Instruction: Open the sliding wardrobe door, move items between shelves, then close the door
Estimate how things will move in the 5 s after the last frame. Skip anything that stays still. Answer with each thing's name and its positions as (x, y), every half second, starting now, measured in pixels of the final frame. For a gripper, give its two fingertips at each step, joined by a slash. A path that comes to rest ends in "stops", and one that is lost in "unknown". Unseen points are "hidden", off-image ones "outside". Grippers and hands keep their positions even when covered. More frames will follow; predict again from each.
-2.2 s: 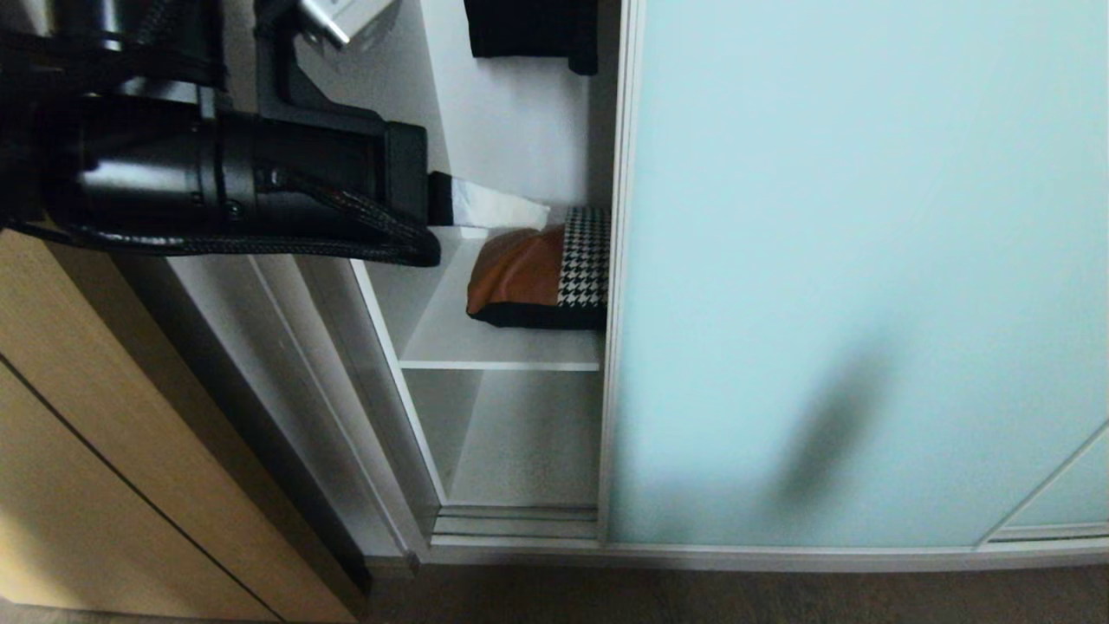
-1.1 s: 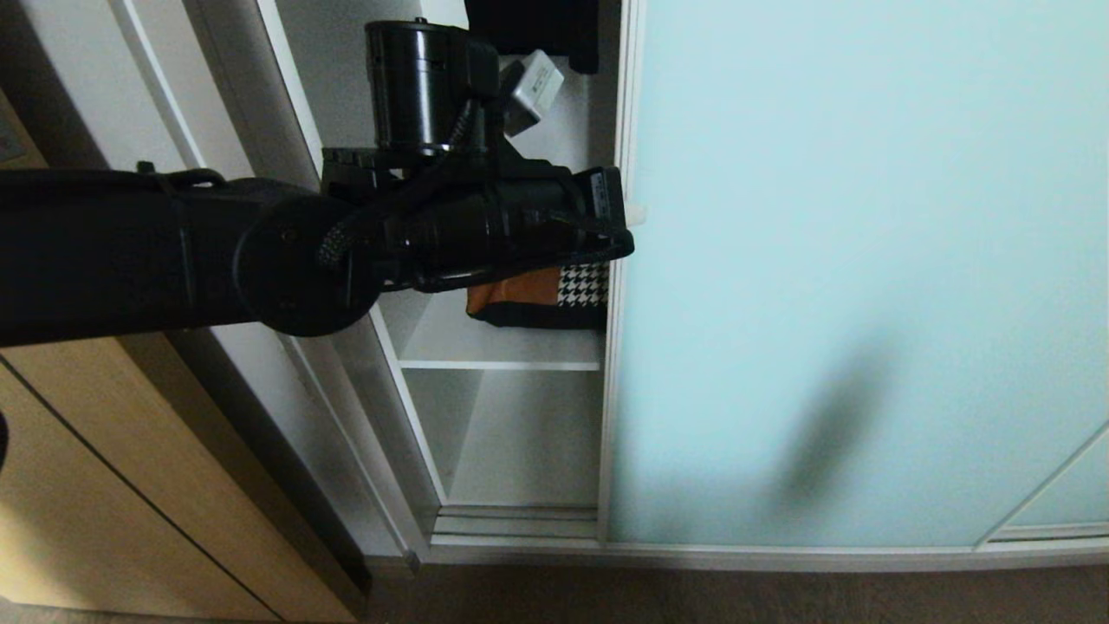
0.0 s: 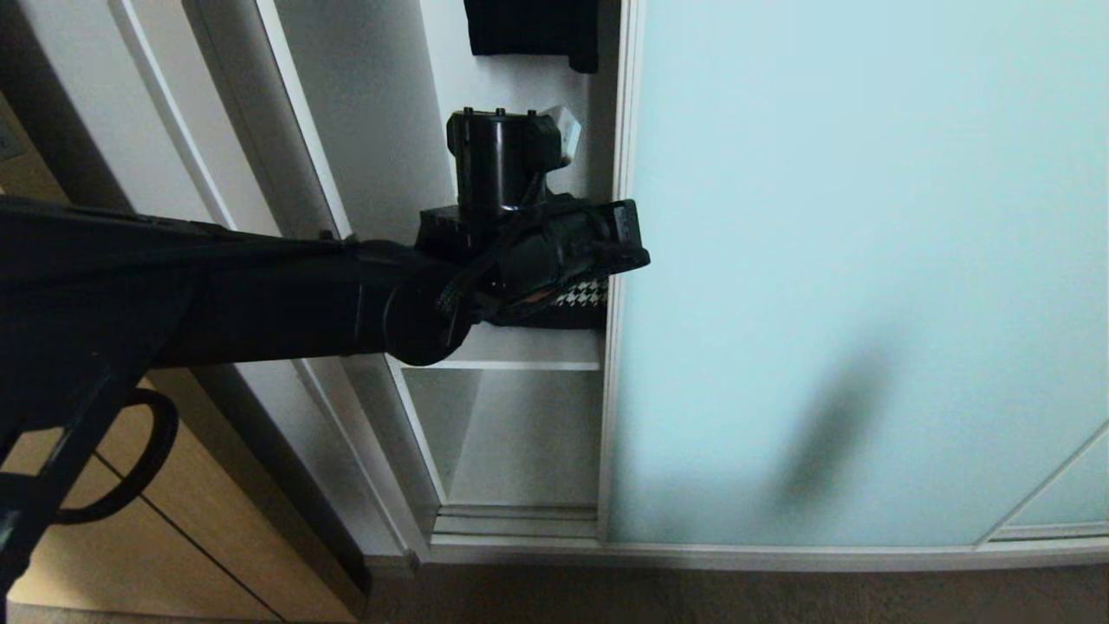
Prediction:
pale blue sliding wardrobe door: (858, 267) (858, 267) (858, 267) (858, 267) (860, 267) (855, 267) (802, 260) (726, 250) (650, 239) (666, 242) (683, 245)
robot's left gripper: (622, 219)/(624, 218) (591, 208)/(592, 208) (660, 217)/(662, 217) (664, 227)/(665, 227) (642, 222)/(643, 222) (626, 221)/(627, 221) (578, 201)/(580, 201) (455, 182)/(457, 182) (401, 140)/(402, 139) (381, 151)/(382, 150) (371, 166)/(372, 166)

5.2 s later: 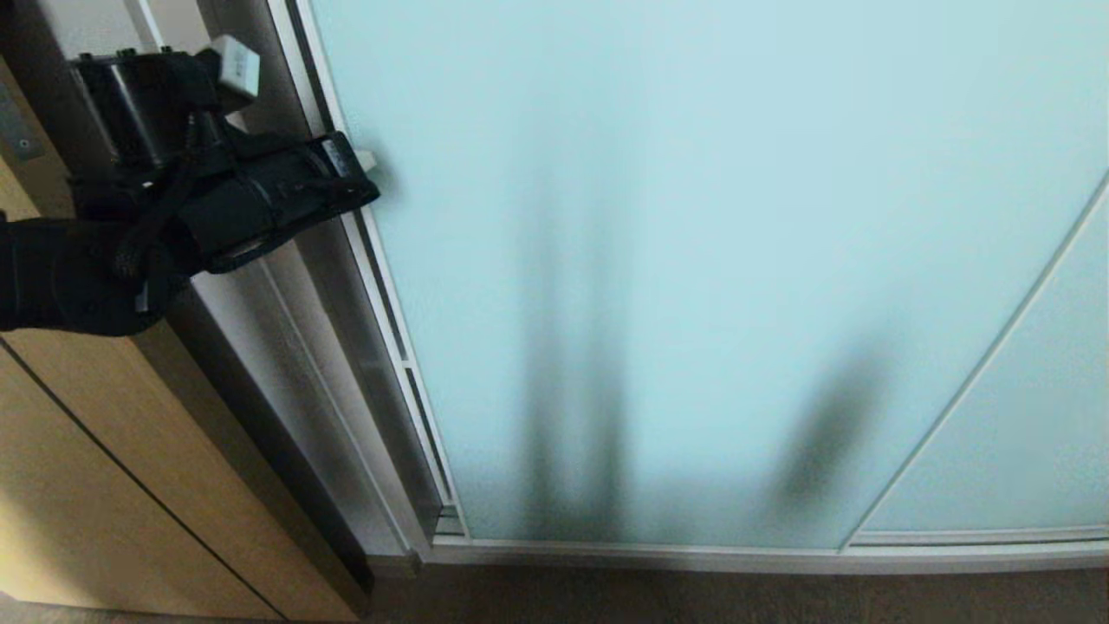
pale blue sliding wardrobe door: (690, 246) (674, 244) (672, 243) (672, 243) (672, 243) (672, 243) (672, 243) (659, 241) stops
robot's left gripper: (362, 166)/(363, 166) (355, 159)/(356, 159) (351, 162)/(353, 162) (326, 156)/(328, 156) (344, 159)/(345, 158) (373, 186)/(374, 186) (372, 198)/(373, 198) (348, 195)/(349, 194) (346, 187)/(347, 187) (326, 174)/(327, 174) (264, 167)/(265, 167)

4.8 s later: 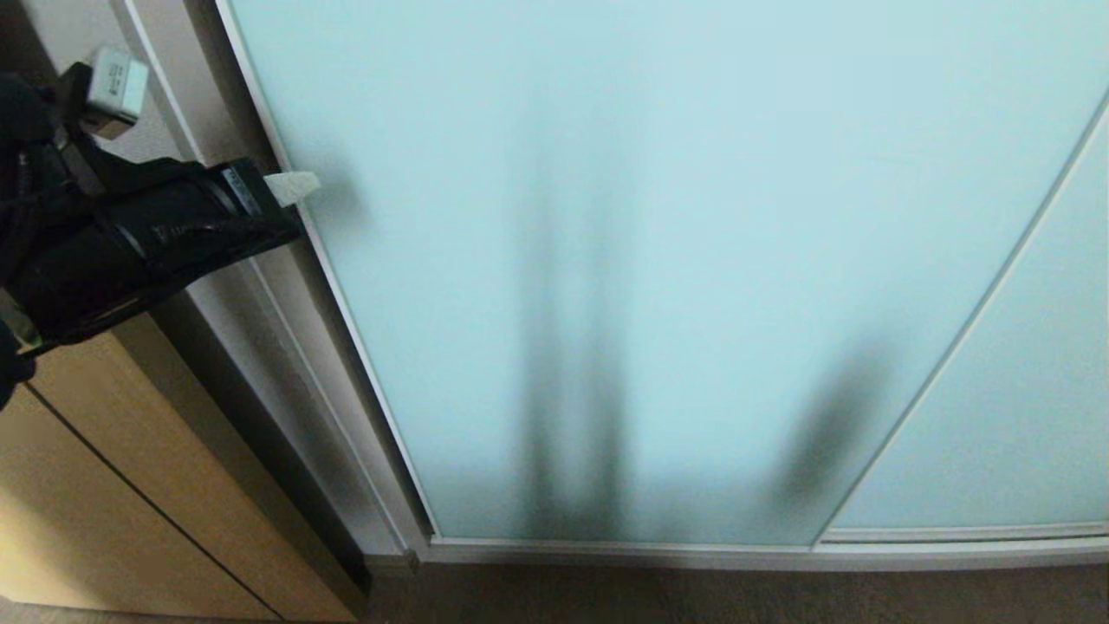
robot's left gripper: (301, 176)/(302, 176) (154, 169)/(156, 168) outside outside outside outside outside outside outside outside outside

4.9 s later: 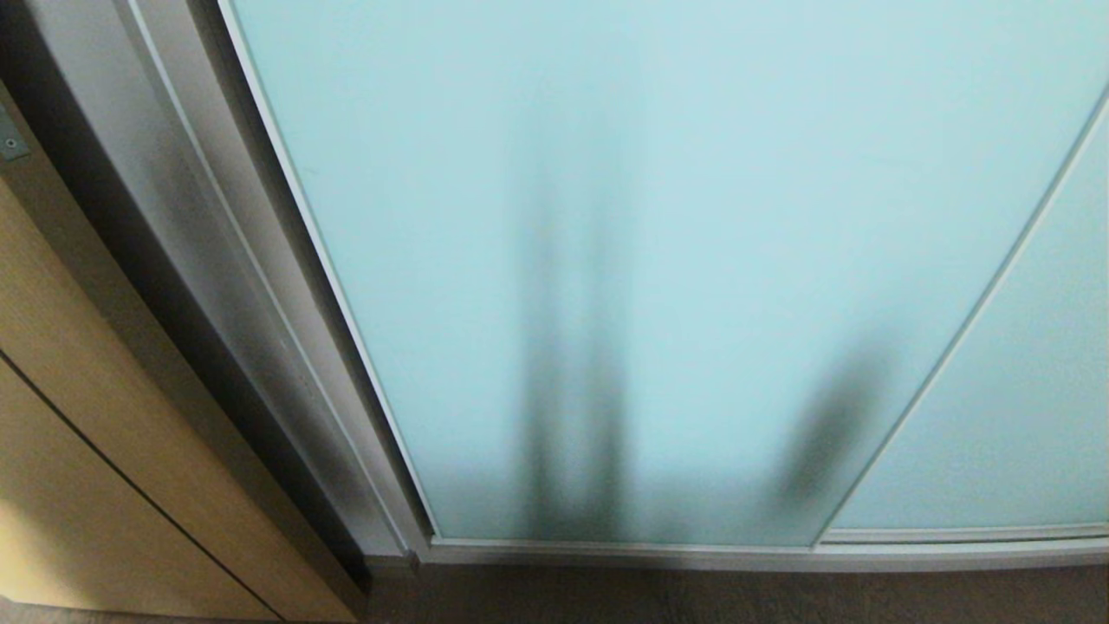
pale blue sliding wardrobe door: (655, 239) (655, 239) (655, 239) (655, 239) (655, 239) (655, 239) (657, 240) (674, 243) (742, 252) (835, 265) (902, 291)
robot's left gripper: outside outside (69, 69)/(71, 69) (131, 88)/(133, 88) (168, 84)/(170, 84) (210, 91)/(212, 91) (241, 98)/(243, 98) (285, 103)/(287, 103) (397, 101)/(398, 101) (484, 103)/(485, 103) (298, 48)/(300, 48)

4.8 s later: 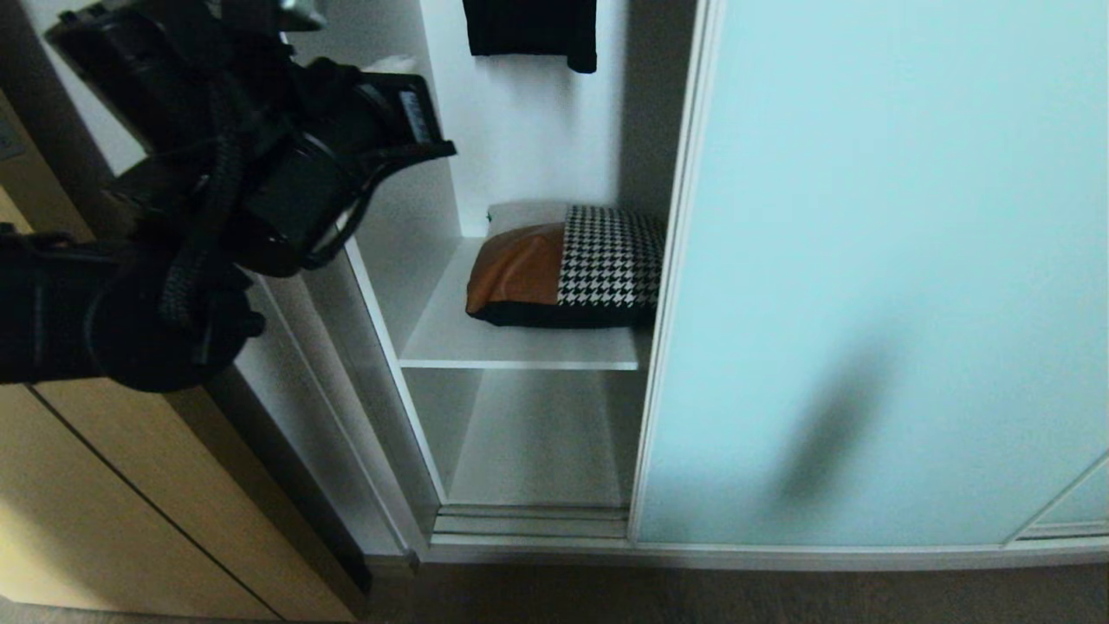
pale blue sliding wardrobe door: (884, 272) (930, 319) (977, 365) (1016, 408) (1028, 435) (1041, 463) (1048, 475) stops
robot's left gripper: (402, 66)/(404, 66) (141, 71)/(143, 71) outside outside outside outside outside stops

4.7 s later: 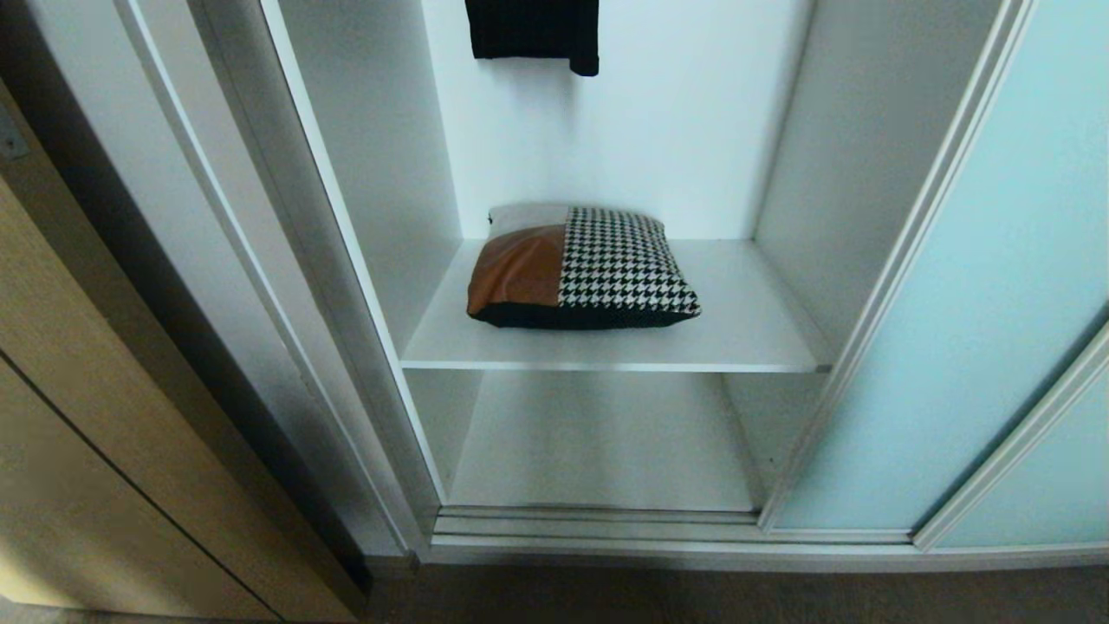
pale blue sliding wardrobe door: (1047, 473) (1047, 473) (1047, 473) (1047, 473) (1048, 479) (1054, 500) (1060, 521) stops
robot's right gripper: outside outside outside outside outside outside outside outside outside outside (1058, 297)/(1060, 297)

